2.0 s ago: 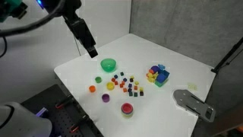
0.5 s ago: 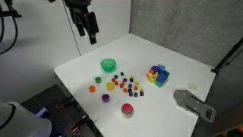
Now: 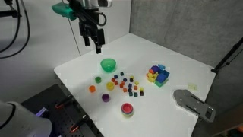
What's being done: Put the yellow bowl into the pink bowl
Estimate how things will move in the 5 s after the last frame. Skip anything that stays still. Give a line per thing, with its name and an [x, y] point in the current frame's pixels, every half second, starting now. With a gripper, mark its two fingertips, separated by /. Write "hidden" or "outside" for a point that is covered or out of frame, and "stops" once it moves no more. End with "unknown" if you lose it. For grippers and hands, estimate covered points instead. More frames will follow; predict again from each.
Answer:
gripper: [98, 54]/[88, 47] [102, 61]/[92, 55] [105, 71]/[97, 65] [108, 77]/[101, 71] [110, 78]/[104, 71] [115, 83]/[110, 75] [117, 90]/[112, 83] [115, 93]/[111, 86] [114, 93]/[109, 87] [112, 92]/[111, 89] [114, 88]/[113, 87]

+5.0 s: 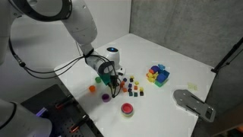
small yellow bowl: [111, 85] [116, 83] [124, 88] hidden hidden hidden hidden hidden [128, 108] stops
gripper: [114, 88]/[113, 87] [119, 87]/[118, 86] [126, 92]/[125, 91] [131, 98]/[131, 97] [132, 107]/[132, 106] [129, 112]/[128, 110] [129, 111]/[128, 109] [129, 111]/[127, 107] [132, 109]/[126, 99] [130, 106]/[123, 95] [127, 107]/[120, 96]

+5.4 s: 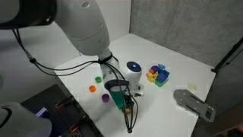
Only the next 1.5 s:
gripper: [127, 108]/[120, 97] [130, 108]/[123, 98] [128, 102]/[121, 92] [126, 90]/[118, 81]

